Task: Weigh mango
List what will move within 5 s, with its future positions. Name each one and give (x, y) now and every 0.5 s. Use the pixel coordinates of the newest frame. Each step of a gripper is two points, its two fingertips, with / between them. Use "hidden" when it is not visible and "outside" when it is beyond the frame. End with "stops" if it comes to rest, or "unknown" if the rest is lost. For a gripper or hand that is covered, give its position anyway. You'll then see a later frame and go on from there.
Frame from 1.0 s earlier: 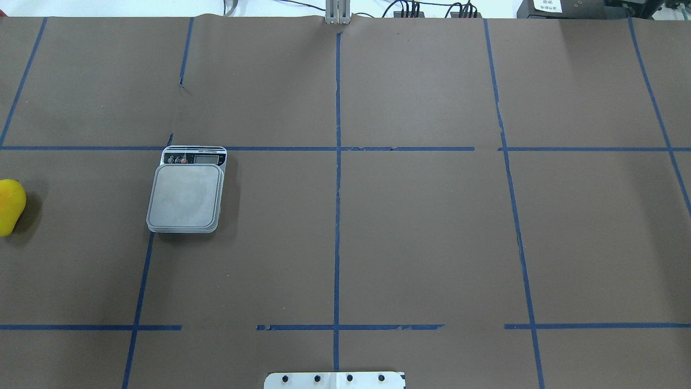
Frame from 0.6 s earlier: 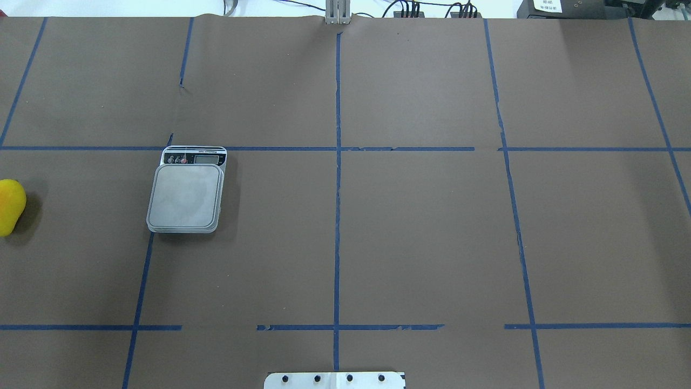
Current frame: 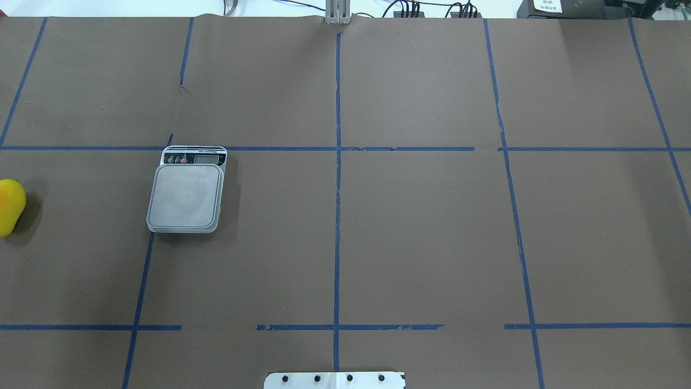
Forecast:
yellow mango: (9, 207) (9, 207) (9, 207) (9, 207) (12, 204) (63, 186) (131, 176) (166, 186) (187, 190) stops
black gripper: outside outside outside (0, 199)/(24, 204) (0, 203)/(28, 208) (47, 186)/(83, 190) (114, 175)/(151, 178) (148, 185)/(184, 187) (164, 191)/(206, 190) (126, 140)/(174, 136) outside

